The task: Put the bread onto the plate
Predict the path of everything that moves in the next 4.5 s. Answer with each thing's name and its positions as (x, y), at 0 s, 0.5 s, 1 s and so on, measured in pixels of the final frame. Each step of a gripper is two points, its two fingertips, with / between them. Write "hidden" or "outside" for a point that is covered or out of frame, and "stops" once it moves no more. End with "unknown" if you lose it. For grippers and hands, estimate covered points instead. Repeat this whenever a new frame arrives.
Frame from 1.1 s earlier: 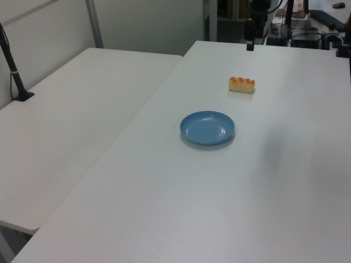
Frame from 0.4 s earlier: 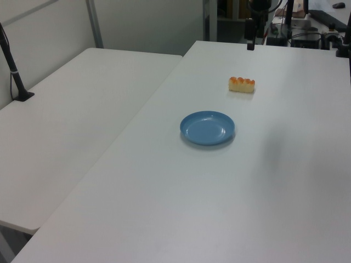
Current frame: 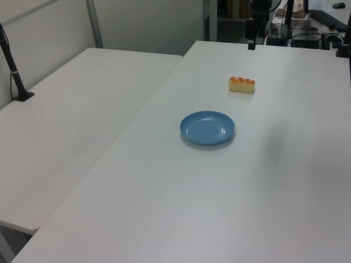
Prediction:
bread loaf: (242, 85) (242, 85) (242, 85) (242, 85) (242, 85) (238, 86) (224, 86) (210, 104) (209, 124) (208, 127)
gripper: (261, 38)/(252, 50) (257, 42)/(248, 53) (255, 64)/(248, 75) (250, 80)/(243, 90) (245, 80)/(240, 88) (240, 84)/(237, 88) (226, 84)/(224, 87) (211, 102)/(208, 106) (211, 121)/(207, 127) (210, 109)/(201, 122)

